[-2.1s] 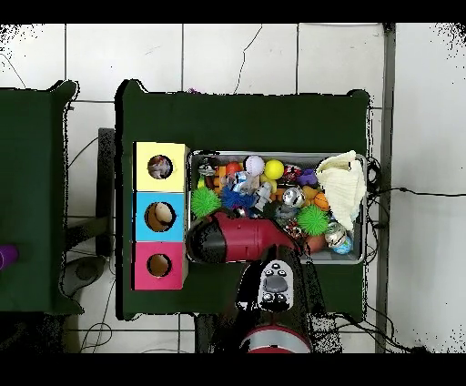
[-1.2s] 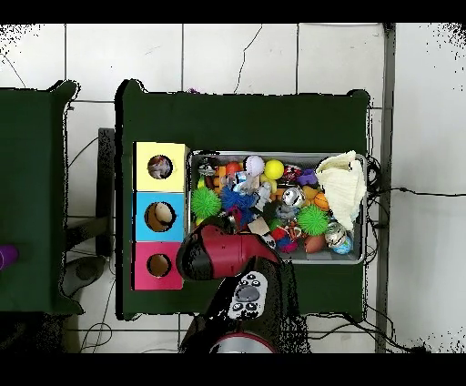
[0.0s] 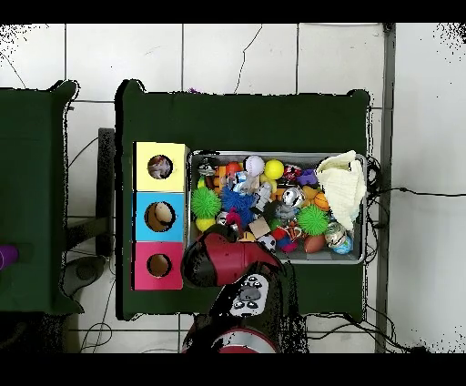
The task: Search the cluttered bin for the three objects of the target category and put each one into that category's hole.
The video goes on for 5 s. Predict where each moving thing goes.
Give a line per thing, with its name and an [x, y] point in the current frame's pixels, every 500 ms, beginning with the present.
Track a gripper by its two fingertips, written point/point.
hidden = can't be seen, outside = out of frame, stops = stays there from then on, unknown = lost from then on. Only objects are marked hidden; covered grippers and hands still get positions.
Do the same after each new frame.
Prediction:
pink, blue and red pom-pom toy: [232, 227] [231, 224] [227, 214] [222, 197] [215, 187] [210, 183] [208, 181] stops
gripper: [233, 220]/[233, 220] [238, 218]/[238, 218] [244, 215]/[244, 215] [239, 193]/[239, 193] [227, 184]/[231, 183] [217, 179]/[234, 174] [221, 176]/[238, 172] [257, 159]/[275, 156] [284, 154]/[301, 151] [288, 155]/[305, 152] [298, 142]/[314, 139]

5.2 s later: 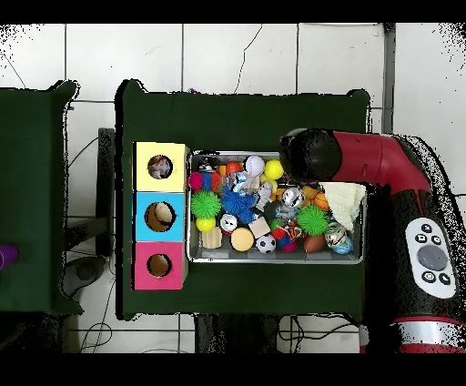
gripper: [299, 140]/[316, 137] [314, 129]/[330, 126] [320, 134]/[337, 131] [324, 140]/[340, 137] [325, 140]/[341, 138] [324, 141]/[340, 139] [321, 145]/[337, 142] [316, 154]/[331, 151] [312, 163]/[326, 159] [315, 163]/[329, 160] [322, 160]/[336, 156]

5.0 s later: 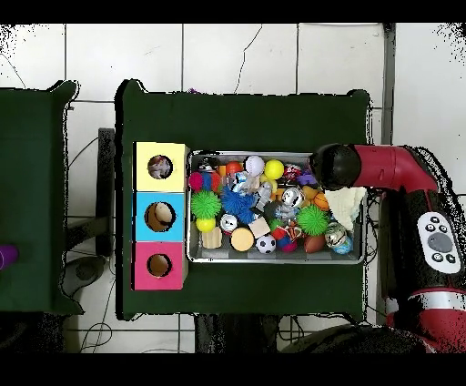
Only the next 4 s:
gripper: [322, 160]/[336, 156] [333, 153]/[333, 153] [335, 155]/[335, 155] [343, 172]/[352, 170] [353, 189]/[368, 187] [349, 199]/[364, 197] [333, 197]/[347, 194] [324, 186]/[338, 181] [331, 181]/[344, 177]

